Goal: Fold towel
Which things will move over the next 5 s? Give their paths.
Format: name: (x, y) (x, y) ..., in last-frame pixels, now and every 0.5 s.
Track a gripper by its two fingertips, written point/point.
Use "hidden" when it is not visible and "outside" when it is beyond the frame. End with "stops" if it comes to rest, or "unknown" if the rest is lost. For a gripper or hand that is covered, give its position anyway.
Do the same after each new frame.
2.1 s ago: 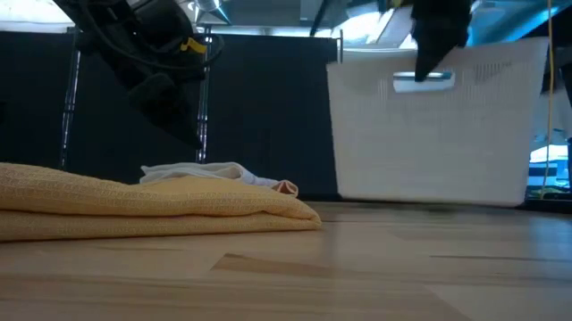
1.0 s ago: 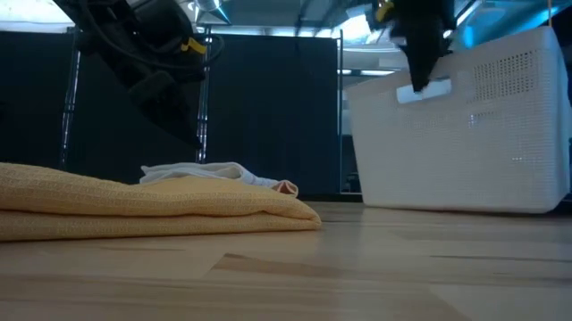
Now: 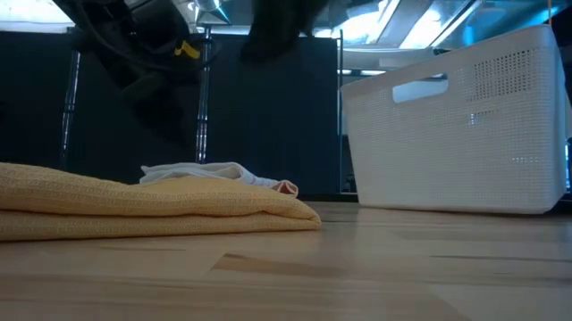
white striped towel: (209, 184) (212, 184) (224, 186) (227, 186) (227, 186) (227, 186) (227, 186) (227, 183) (226, 179) (226, 178) (224, 174)
red and cream patterned towel: (223, 193) (228, 193) (246, 196) stops
left gripper: (185, 149)/(189, 144) (173, 149)/(176, 145) (181, 147)/(185, 143) (213, 143)/(221, 138) (200, 166)/(214, 161) (203, 172)/(214, 166) (207, 174)/(214, 170) (216, 161)/(219, 158) (223, 149)/(226, 144) (222, 146)/(225, 141) (217, 136)/(220, 132)
right gripper: (253, 64)/(243, 59) (262, 163)/(252, 156) (286, 180)/(277, 175) (288, 140)/(284, 135) (288, 141)/(286, 137) (290, 142)/(287, 138) (291, 143)/(288, 139) (283, 143)/(281, 139) (281, 156)/(279, 148) (288, 163)/(285, 154) (278, 151)/(275, 143)

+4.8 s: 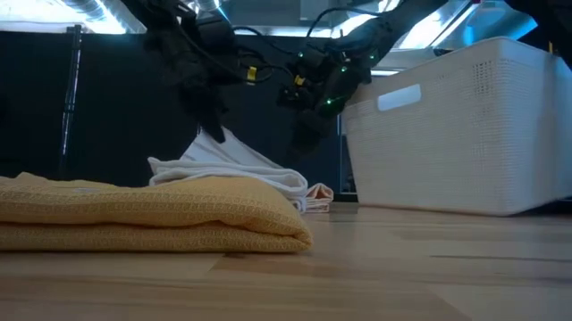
white striped towel: (226, 177) (220, 169) (216, 169) (214, 168) (209, 160) (223, 133) (247, 107) (265, 89) (238, 142) (239, 160) (235, 180)
red and cream patterned towel: (248, 197) (240, 197) (238, 197) (236, 197) (233, 197) (231, 196) (232, 196) (232, 196) hidden hidden hidden
left gripper: (222, 144)/(224, 139) (211, 125)/(214, 120) (206, 127)/(209, 122) (207, 127)/(210, 122) (202, 120)/(205, 116) (202, 72)/(205, 68) (219, 29)/(222, 24) (221, 2)/(223, 0) (207, 83)/(210, 78) (195, 129)/(198, 125) (181, 151)/(189, 143)
right gripper: (290, 163)/(288, 154) (260, 133)/(255, 126) (256, 159)/(260, 161) (264, 171)/(267, 169) (263, 151)/(266, 147) (279, 90)/(282, 86) (298, 38)/(301, 35) (305, 19)/(308, 15) (281, 88)/(284, 85) (251, 124)/(255, 120) (247, 146)/(260, 143)

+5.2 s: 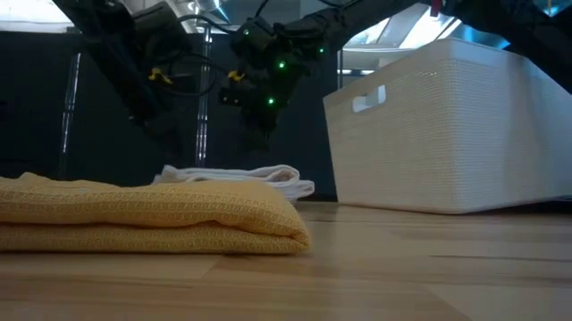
yellow waffle towel: (139, 217) (139, 217) (139, 217) (139, 217) (144, 216) (156, 214) (169, 212) (196, 178) (241, 158) (248, 159) (246, 162)
left gripper: (175, 160)/(185, 150) (157, 124)/(162, 113) (110, 116)/(131, 102) (56, 116)/(97, 97) (41, 121)/(82, 105) (42, 116)/(79, 100) (43, 111)/(75, 95) (64, 106)/(95, 65) (161, 84)/(175, 65) (219, 83)/(233, 68) (263, 88)/(278, 69)
right gripper: (245, 155)/(263, 152) (271, 88)/(272, 80) (288, 102)/(298, 107) (303, 137)/(327, 159) (272, 156)/(297, 189) (264, 165)/(283, 185) (256, 174)/(269, 182) (268, 107)/(276, 108) (279, 82)/(286, 80) (279, 89)/(286, 86) (278, 97)/(284, 95)

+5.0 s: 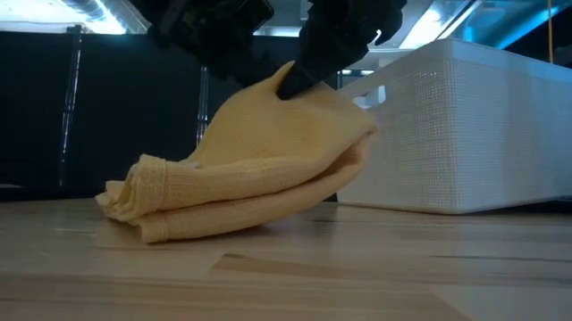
yellow waffle towel: (246, 162) (246, 163) (248, 159) (254, 153) (263, 142) (250, 124) (241, 133) (232, 153) (230, 163) stops
left gripper: (261, 89)/(279, 69) (266, 90)/(276, 75) (265, 83)/(271, 70) (268, 76)/(270, 67) (269, 73)/(273, 67) (238, 45)/(241, 40) (218, 73)/(221, 67) (196, 115)/(198, 110) (181, 150)/(184, 145) (187, 115)/(197, 109) (185, 74)/(191, 69)
right gripper: (278, 97)/(284, 95) (279, 99)/(286, 97) (307, 107)/(323, 102) (332, 104)/(351, 98) (325, 76)/(332, 73) (293, 62)/(299, 59) (268, 77)/(275, 74) (246, 120)/(253, 117) (242, 152)/(250, 149) (273, 88)/(273, 80) outside

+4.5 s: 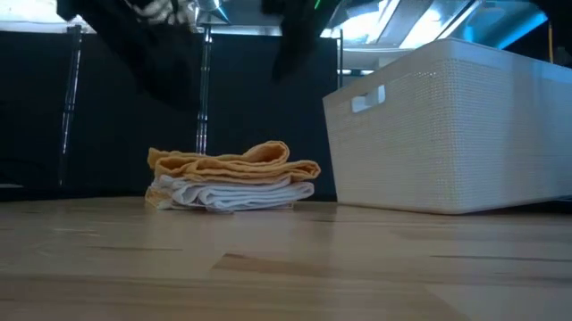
white plastic basket: (457, 130) (457, 130) (457, 130) (452, 131) (447, 132) (443, 133) (442, 133) (440, 134) (436, 137) stops
left gripper: (188, 112)/(198, 106) (185, 72)/(191, 66) (181, 31)/(183, 27) (182, 34)/(184, 30) (183, 37)/(184, 32) (182, 40)/(184, 35) (172, 48)/(174, 44) (147, 69)/(148, 65) stops
right gripper: (275, 84)/(274, 75) outside outside outside outside (468, 6)/(471, 3) (478, 27)/(480, 23) (466, 52)/(468, 48) (457, 59)/(459, 55) (461, 89)/(463, 85) (462, 99)/(464, 95)

